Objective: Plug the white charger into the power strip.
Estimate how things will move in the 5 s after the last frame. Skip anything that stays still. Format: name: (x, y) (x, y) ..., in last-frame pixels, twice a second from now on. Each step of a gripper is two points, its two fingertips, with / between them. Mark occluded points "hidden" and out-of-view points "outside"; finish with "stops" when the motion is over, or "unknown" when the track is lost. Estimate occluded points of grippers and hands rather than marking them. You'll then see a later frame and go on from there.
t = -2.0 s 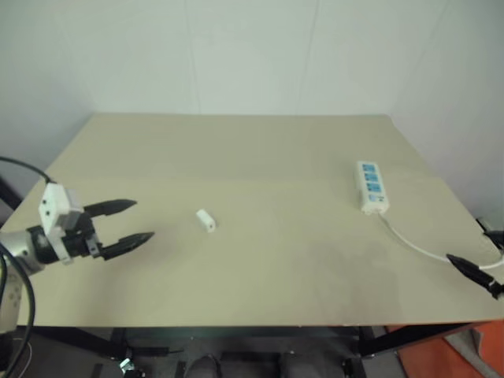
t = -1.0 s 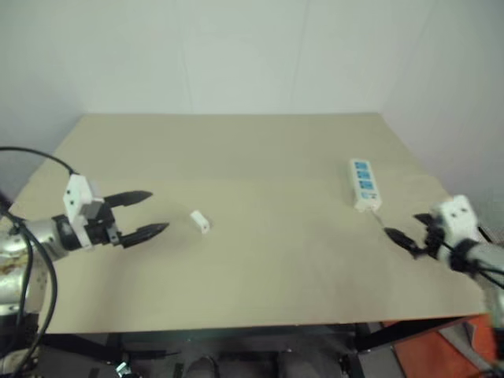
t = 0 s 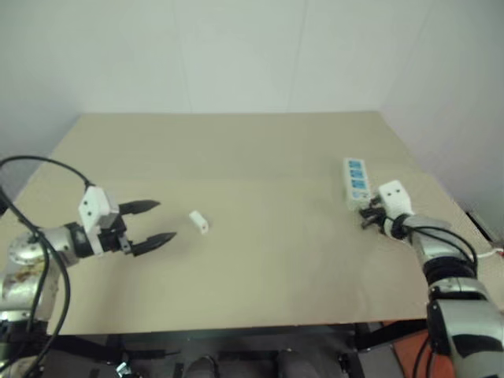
white power strip with blue sockets: (357, 184) (280, 208) (282, 207) (284, 206) (284, 206) (283, 206) (283, 213) (284, 226) (272, 238) (270, 240) (269, 241)
left gripper: (161, 203)/(177, 233) (166, 203)/(180, 233) (167, 204)/(181, 234) (169, 206)/(182, 235) (169, 209)/(181, 239) (171, 207)/(184, 238) (176, 201)/(186, 234) (190, 189)/(190, 224) (220, 188)/(193, 212) (218, 204)/(188, 223) (217, 217)/(186, 233)
right gripper: (366, 206)/(358, 211) (313, 224)/(308, 229) (317, 216)/(304, 227) (317, 212)/(295, 226) (313, 212)/(293, 228) (310, 211)/(288, 228) (310, 216)/(292, 232) (314, 226)/(299, 247) (303, 233)/(292, 258) (301, 236)/(289, 261) (299, 236)/(287, 261)

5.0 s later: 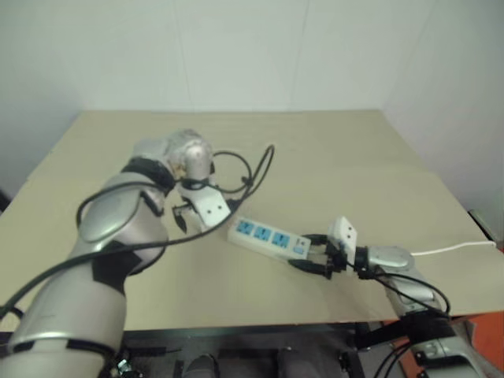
white power strip with blue sockets: (269, 241) (269, 241) (270, 242) (270, 242) (269, 242) (268, 244) (266, 246) (263, 246) (261, 246) stops
white charger: (200, 220) (200, 220) (201, 221) (201, 221) (213, 211) (238, 186) (251, 190) (261, 209) (271, 228) (272, 233) (274, 238)
left gripper: (217, 217)/(186, 233) (219, 219)/(189, 234) (216, 222)/(193, 234) (213, 223)/(198, 232) (221, 210)/(214, 218) (247, 175)/(245, 186) (259, 175)/(259, 186) (270, 195)/(270, 206) (280, 215)/(280, 225) (283, 220)/(282, 230) (285, 225)/(284, 235)
right gripper: (299, 236)/(287, 261) (299, 237)/(287, 261) (301, 237)/(287, 261) (301, 237)/(287, 261) (300, 237)/(288, 262) (297, 235)/(289, 263) (295, 235)/(289, 263) (292, 234)/(286, 263) (289, 234)/(283, 263) stops

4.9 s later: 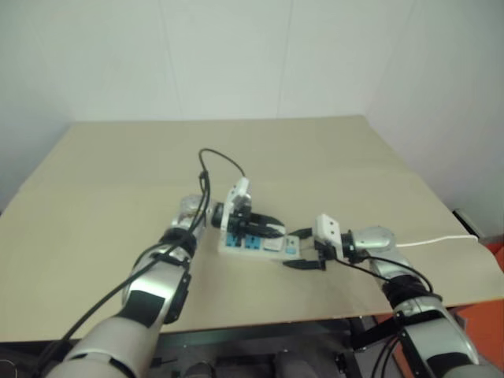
white power strip with blue sockets: (259, 246) (259, 246) (259, 247) (258, 248) (259, 249) (259, 251) (260, 251) (260, 249) (268, 249) (273, 248) (273, 247)
white charger: (274, 238) (274, 238) (273, 239) (272, 241) (272, 244) (273, 247) (273, 248) (274, 245) (283, 244) (288, 243) (288, 242)
left gripper: (285, 225)/(284, 235) (284, 225)/(284, 235) (284, 227)/(284, 236) (283, 229)/(282, 239) (282, 233)/(282, 244) (280, 236)/(280, 252) (275, 236)/(275, 261) (264, 227)/(264, 257) (222, 222)/(222, 253) (183, 224)/(185, 257) (171, 225)/(174, 258)
right gripper: (287, 235)/(282, 263) (287, 235)/(282, 263) (287, 235)/(281, 264) (287, 235)/(281, 264) (287, 236)/(281, 265) (287, 238)/(281, 267) (287, 239)/(282, 267) (288, 239)/(282, 268) (306, 244)/(303, 272) (348, 247)/(347, 279) (380, 246)/(376, 281)

